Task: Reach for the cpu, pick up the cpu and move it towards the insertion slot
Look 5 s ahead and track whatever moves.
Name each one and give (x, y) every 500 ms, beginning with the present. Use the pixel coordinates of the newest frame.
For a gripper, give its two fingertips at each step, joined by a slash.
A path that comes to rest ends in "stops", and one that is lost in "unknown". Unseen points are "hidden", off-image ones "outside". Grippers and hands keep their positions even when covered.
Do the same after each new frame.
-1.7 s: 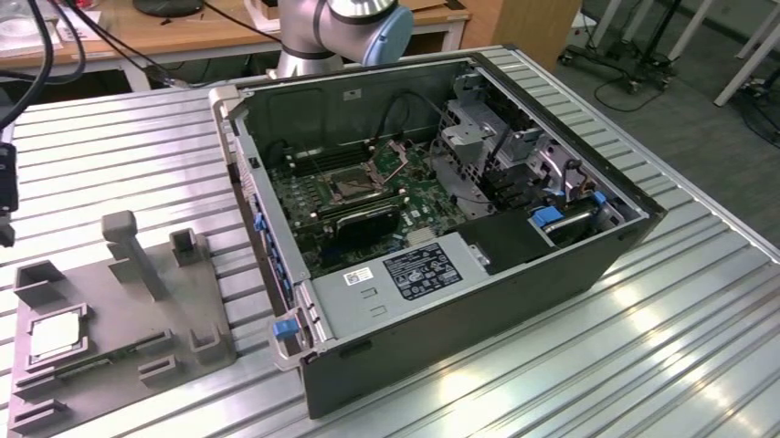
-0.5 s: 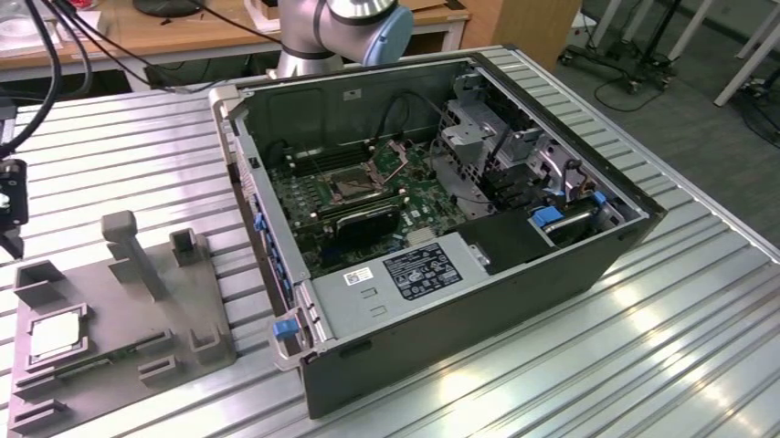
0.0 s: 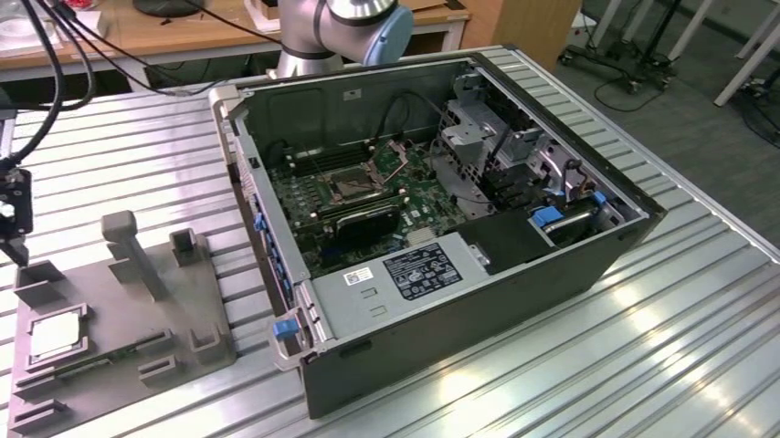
black two-finger gripper: (26, 264)/(0, 281) (36, 272)/(0, 289) (43, 276)/(0, 293) (46, 277)/(0, 294) (46, 275)/(0, 292) (46, 273)/(0, 290) (46, 270)/(0, 287) (47, 267)/(0, 284) (53, 268)/(0, 285) (57, 276)/(0, 293) (59, 282)/(0, 299)

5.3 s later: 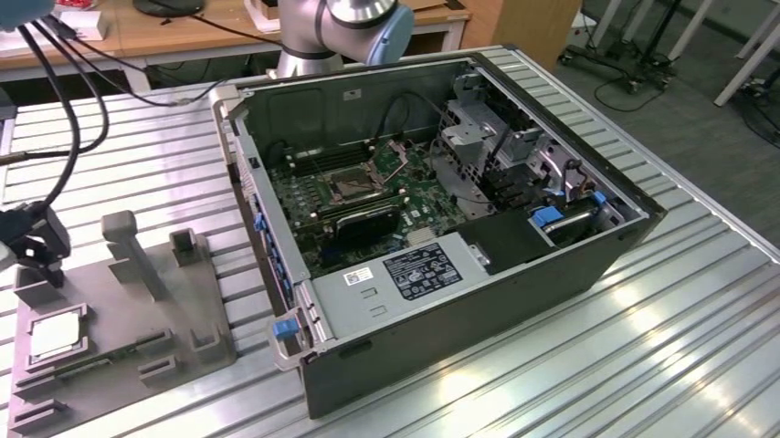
black two-finger gripper: (60, 286)/(0, 303) (64, 292)/(1, 309) (69, 299)/(3, 316) (73, 308)/(7, 325) (77, 314)/(11, 331) (78, 317)/(13, 334) (79, 319)/(13, 336) (81, 320)/(15, 337) (83, 322)/(17, 339) stops

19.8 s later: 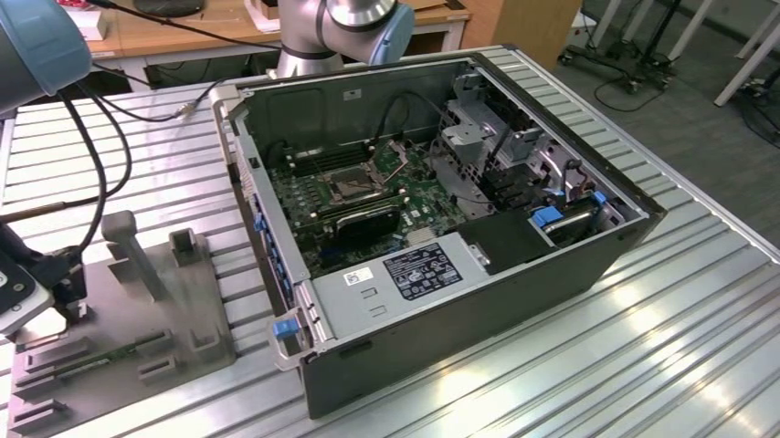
silver square CPU: (43, 321) (42, 320) (41, 320) (40, 319) (39, 318) (38, 317) (38, 316) (36, 314) (33, 312) stops
black two-finger gripper: (72, 318)/(17, 332) (71, 317)/(16, 331) (70, 316)/(15, 331) (69, 315)/(15, 330) (69, 314)/(14, 329) (68, 313)/(13, 328) (67, 313)/(12, 327) (66, 311)/(10, 325) (64, 308)/(8, 323) stops

